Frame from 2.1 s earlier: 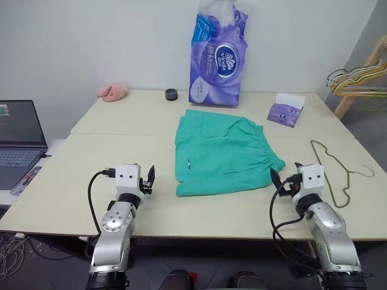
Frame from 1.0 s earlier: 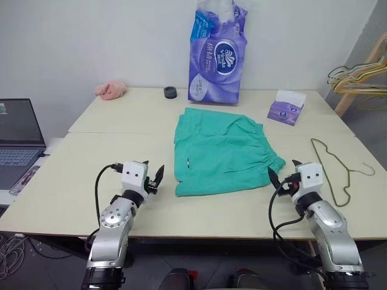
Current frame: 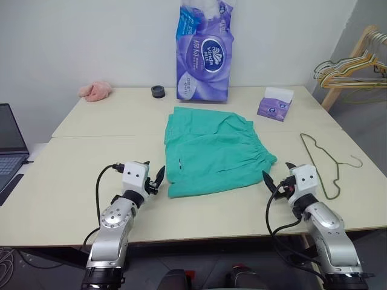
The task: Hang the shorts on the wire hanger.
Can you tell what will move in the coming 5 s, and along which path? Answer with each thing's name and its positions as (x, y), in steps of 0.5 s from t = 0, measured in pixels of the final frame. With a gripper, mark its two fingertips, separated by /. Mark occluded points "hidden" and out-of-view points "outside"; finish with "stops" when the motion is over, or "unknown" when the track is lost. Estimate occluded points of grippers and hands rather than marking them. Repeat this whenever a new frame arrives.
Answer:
green shorts: (212, 153) (215, 152) (219, 152) (220, 151) (217, 146) (216, 144) (213, 153) (215, 185) (216, 189) (218, 194) (216, 194)
green wire hanger: (329, 164) (333, 165) (338, 167) (339, 168) (334, 166) (334, 165) (331, 164) (328, 164) (330, 164) (331, 164) (324, 163)
left gripper: (149, 161)/(164, 166) (162, 164)/(175, 175) (178, 168)/(188, 187) (189, 171)/(195, 191) (190, 171)/(191, 174) (187, 168)/(189, 171) (179, 188)/(180, 192) (173, 242)/(174, 249) (187, 217)/(188, 235) (201, 192)/(203, 222) (209, 173)/(214, 201)
right gripper: (262, 170)/(285, 163) (258, 179)/(278, 166) (256, 190)/(272, 170) (259, 193)/(271, 170) (273, 178)/(278, 155) (262, 171)/(260, 152) (266, 175)/(264, 172) (276, 210)/(275, 206) (274, 205)/(272, 187) (272, 200)/(269, 168) (286, 182)/(292, 163)

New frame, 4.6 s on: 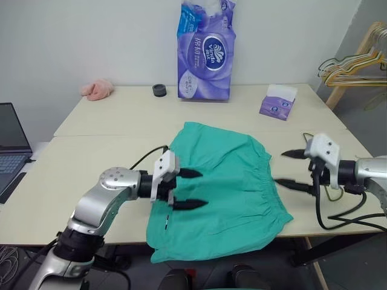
green shorts: (218, 194) (215, 195) (213, 195) (211, 196) stops
green wire hanger: (331, 164) (322, 162) (313, 160) (306, 157) (299, 144) (256, 136) (224, 145) (215, 150) (214, 154) (220, 169) (224, 174)
left gripper: (203, 175)/(208, 203) (210, 173)/(216, 201) (217, 170)/(224, 198) (219, 163)/(226, 190) (194, 139)/(206, 158) (178, 136)/(189, 151) (187, 157)/(193, 174) (193, 171)/(197, 185) (193, 180)/(196, 185) (192, 188)/(193, 193) (195, 191)/(197, 196)
right gripper: (273, 180)/(281, 155) (290, 182)/(295, 165) (306, 185)/(309, 175) (320, 185)/(322, 182) (322, 171)/(322, 168) (296, 143)/(295, 140) (266, 138)/(266, 134) (255, 140)/(256, 135) (254, 145)/(258, 134) (261, 162)/(269, 137) (257, 180)/(261, 164)

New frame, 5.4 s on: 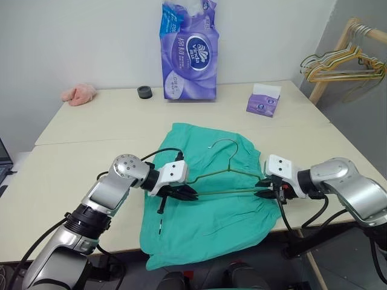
green shorts: (210, 196) (210, 196) (210, 196) (210, 196) (210, 196) (210, 196) (211, 189) (211, 185) (206, 192) (204, 195) (204, 196)
green wire hanger: (228, 178) (227, 179) (259, 158) (316, 174) (301, 177) (287, 177) (277, 153) (266, 135) (241, 150) (230, 158) (225, 162)
left gripper: (197, 193)/(199, 199) (197, 192)/(198, 197) (183, 138)/(188, 149) (192, 158)/(196, 169) (192, 158)/(196, 169) (189, 155)/(193, 166) (185, 135)/(194, 148) (184, 114)/(196, 132) (196, 120)/(199, 146) (201, 141)/(198, 168) (197, 158)/(196, 177)
right gripper: (253, 194)/(255, 185) (253, 196)/(255, 193) (278, 191)/(280, 188) (315, 216)/(317, 213) (302, 217)/(304, 216) (289, 216)/(291, 214) (278, 193)/(279, 191) (268, 174)/(270, 172) (258, 182)/(259, 179) (253, 187)/(255, 184) (252, 186)/(253, 182)

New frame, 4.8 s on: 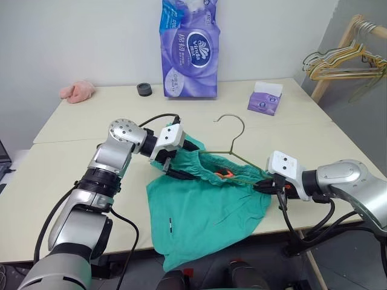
green wire hanger: (229, 160) (220, 165) (224, 164) (220, 162) (218, 160) (211, 163) (212, 160) (214, 156) (214, 155) (207, 156) (207, 160)
left gripper: (200, 149)/(197, 178) (193, 172)/(195, 176) (198, 175)/(200, 178) (194, 172)/(197, 175) (192, 170)/(195, 173) (186, 170)/(188, 173) (187, 168)/(190, 171) (190, 166)/(193, 168) (190, 165)/(192, 167) (184, 164)/(187, 167) (183, 169)/(186, 171)
right gripper: (253, 188)/(255, 184) (250, 182)/(252, 178) (260, 184)/(259, 164) (285, 198)/(293, 181) (270, 191)/(273, 184) (269, 184)/(271, 182) (263, 185)/(271, 178) (255, 185)/(265, 177) (253, 178)/(257, 174) (257, 174)/(259, 172) (260, 174)/(262, 172)

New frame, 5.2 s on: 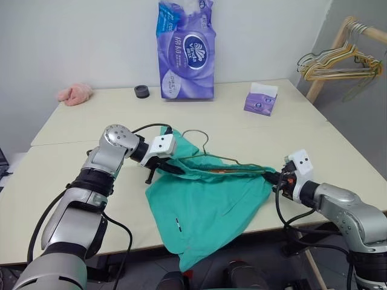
green shorts: (204, 195) (206, 195) (204, 195) (205, 196) (205, 196) (205, 196) (210, 195) (215, 194) (219, 195) stops
green wire hanger: (207, 161) (213, 153) (213, 152) (210, 160) (208, 164) (208, 165) (214, 166) (219, 168) (222, 170) stops
left gripper: (183, 170)/(185, 173) (189, 165)/(192, 168) (188, 167)/(190, 170) (185, 170)/(187, 173) (183, 172)/(185, 175) (183, 172)/(185, 175) (190, 171)/(192, 174) (195, 172)/(197, 175) (198, 174)/(200, 177) (199, 175)/(202, 178) (199, 171)/(201, 174)
right gripper: (261, 175)/(263, 172) (262, 182)/(264, 181) (263, 183)/(265, 181) (265, 184)/(267, 182) (265, 185)/(267, 183) (263, 182)/(265, 180) (257, 174)/(259, 172) (253, 175)/(256, 167) (257, 190)/(266, 162) (261, 192)/(271, 170) (258, 184)/(262, 175)

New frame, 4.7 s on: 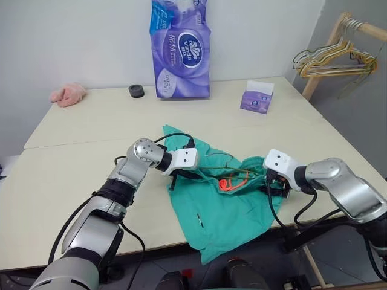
green shorts: (221, 195) (221, 194) (221, 194) (224, 193) (227, 192) (231, 195) (246, 191) (278, 178) (331, 149) (369, 146) (378, 158)
green wire hanger: (225, 173) (223, 169) (223, 166) (226, 163) (227, 163) (233, 164) (259, 149) (314, 126) hidden hidden hidden
left gripper: (200, 175)/(202, 178) (198, 169)/(201, 172) (198, 143)/(198, 164) (193, 152)/(194, 164) (191, 158)/(192, 166) (190, 153)/(189, 167) (193, 145)/(195, 158) (234, 124)/(239, 138) (282, 107)/(289, 127) (322, 104)/(330, 128) (349, 106)/(356, 133)
right gripper: (257, 188)/(265, 172) (259, 181)/(261, 177) (259, 182)/(261, 179) (262, 183)/(264, 180) (264, 184)/(266, 181) (269, 186)/(271, 183) (284, 185)/(287, 182) (318, 179)/(320, 177) outside outside outside

